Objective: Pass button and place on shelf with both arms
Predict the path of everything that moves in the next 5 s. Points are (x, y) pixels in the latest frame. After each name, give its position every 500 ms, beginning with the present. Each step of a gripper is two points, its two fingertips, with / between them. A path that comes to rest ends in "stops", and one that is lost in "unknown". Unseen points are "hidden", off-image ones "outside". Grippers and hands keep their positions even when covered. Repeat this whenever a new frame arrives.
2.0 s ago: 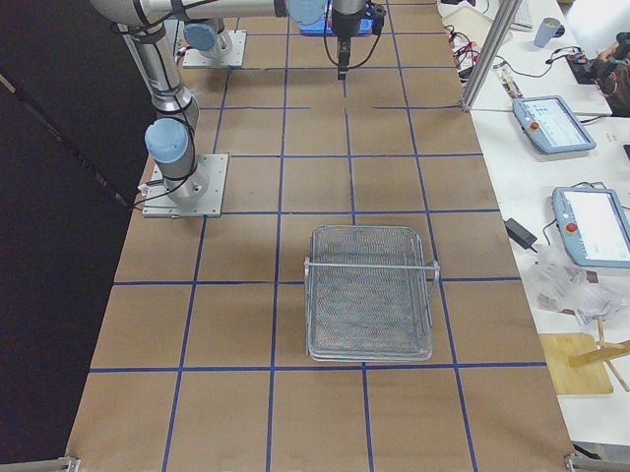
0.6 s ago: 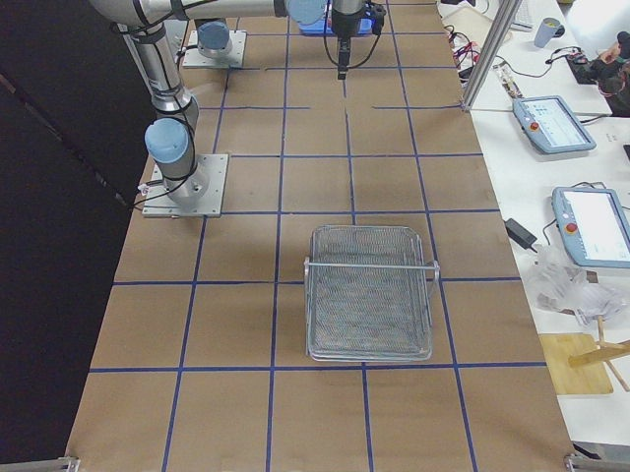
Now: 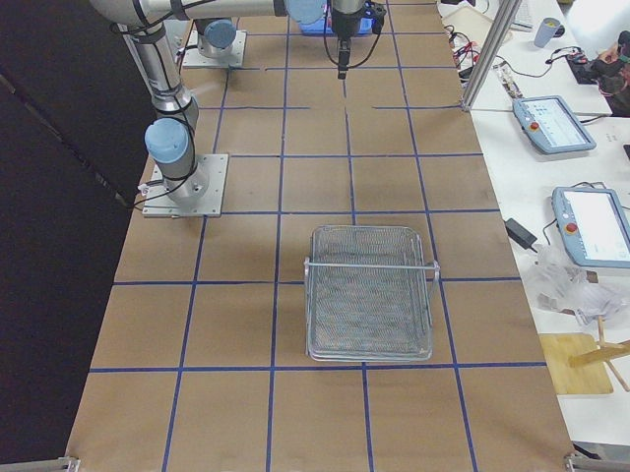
robot's left gripper: (331, 7)/(334, 19) (333, 9)/(335, 21) (332, 12)/(335, 23) (329, 17)/(331, 29) (330, 20)/(331, 30) (330, 22)/(332, 29) (331, 22)/(332, 27) (339, 13)/(340, 19) (358, 10)/(356, 15) (360, 18)/(355, 23) (362, 33)/(354, 36)
robot's right gripper: (342, 59)/(342, 79) (342, 59)/(342, 78) (342, 59)/(341, 78) (342, 59)/(341, 79) (342, 59)/(342, 78) (342, 58)/(342, 78) (342, 58)/(342, 78) (342, 57)/(342, 77) (344, 54)/(343, 75) (346, 44)/(347, 65) (339, 40)/(347, 60)

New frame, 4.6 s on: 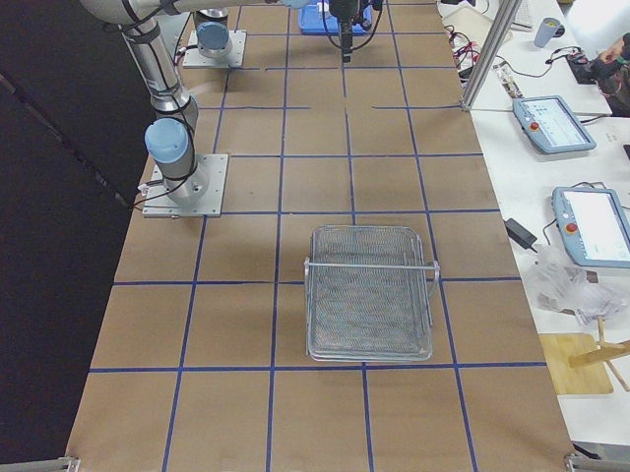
robot's left gripper: (361, 21)/(354, 26) (363, 39)/(354, 43) (359, 61)/(350, 63) (352, 63)/(341, 64) (347, 59)/(335, 60) stops
robot's right gripper: (344, 41)/(347, 62) (338, 39)/(349, 59) (336, 40)/(356, 57) (339, 55)/(362, 68) (337, 62)/(363, 70) (330, 64)/(357, 67) (329, 55)/(356, 59) (335, 52)/(362, 55) (340, 57)/(366, 61) (341, 55)/(362, 59) (341, 56)/(356, 58)

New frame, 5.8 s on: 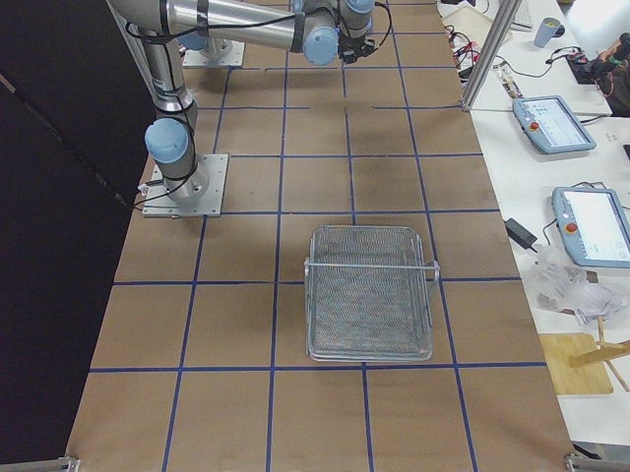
red push button: hidden hidden hidden (365, 164) (360, 199) (356, 234) (352, 263) stops
robot's left gripper: (357, 46)/(331, 50) (367, 36)/(344, 42) (371, 17)/(353, 27) outside outside outside outside outside outside stops
robot's right gripper: (341, 56)/(355, 59) (348, 73)/(362, 75) (358, 110)/(373, 113) (354, 169)/(372, 170) (347, 233)/(366, 234) (350, 248)/(370, 251) (340, 202)/(377, 210) (341, 104)/(372, 117) (332, 40)/(349, 58) (341, 53)/(350, 70) (350, 59)/(355, 77)

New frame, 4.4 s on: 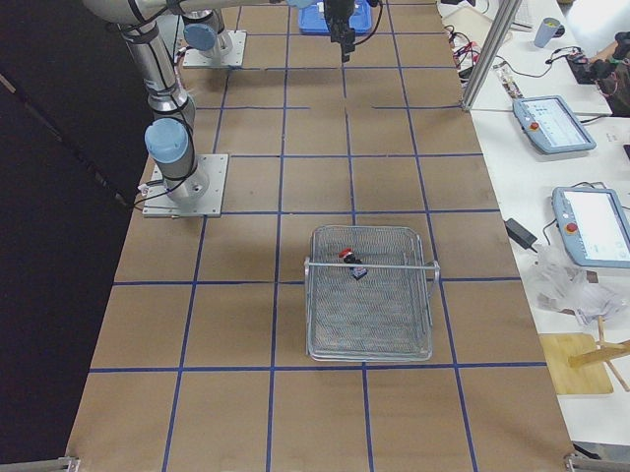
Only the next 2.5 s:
robot's right gripper: (336, 44)/(346, 62) (349, 59)/(355, 76) (350, 60)/(355, 79) (345, 59)/(349, 77) stops

